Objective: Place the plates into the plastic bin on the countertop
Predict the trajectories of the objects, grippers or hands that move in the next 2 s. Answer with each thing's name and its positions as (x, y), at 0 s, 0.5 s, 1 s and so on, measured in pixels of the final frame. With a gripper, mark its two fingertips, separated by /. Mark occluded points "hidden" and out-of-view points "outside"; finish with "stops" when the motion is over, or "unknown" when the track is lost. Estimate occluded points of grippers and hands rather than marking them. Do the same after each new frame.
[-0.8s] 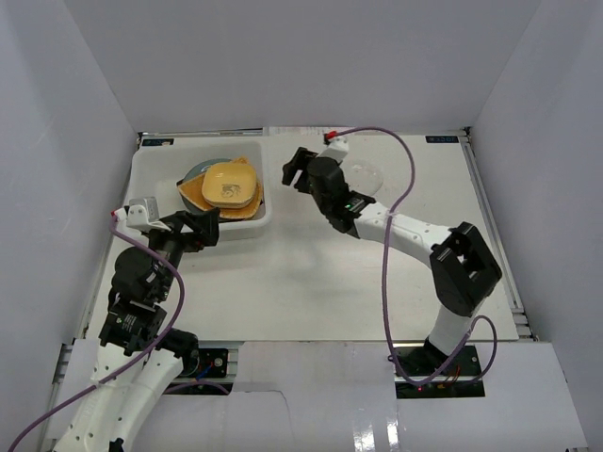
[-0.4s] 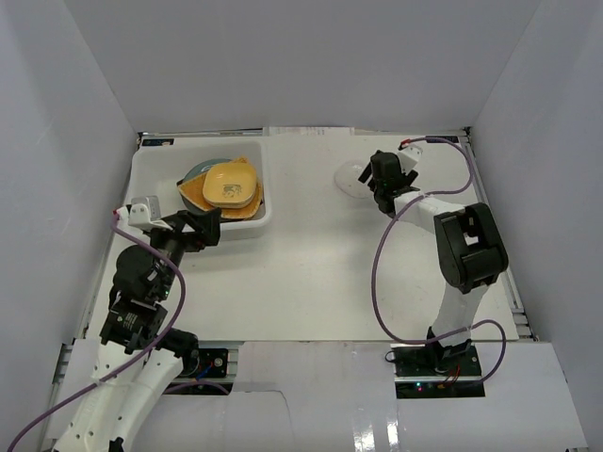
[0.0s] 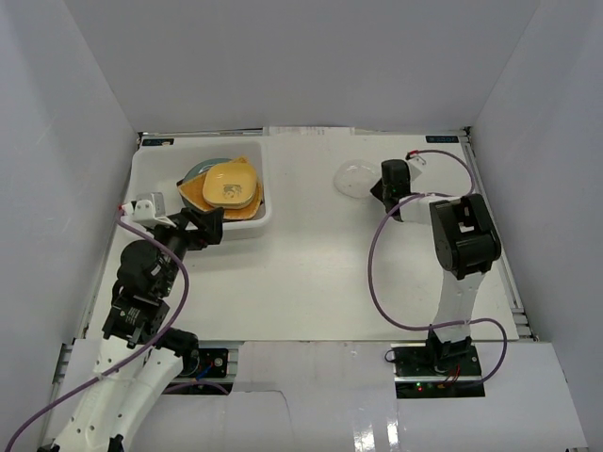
clear plastic plate: (358, 178) (292, 146) (233, 162) (230, 177) (230, 184)
robot's right gripper: (378, 187)/(378, 187) (317, 148)/(317, 148) (255, 157)/(256, 158) (254, 175)/(282, 175) (365, 208)/(398, 206)

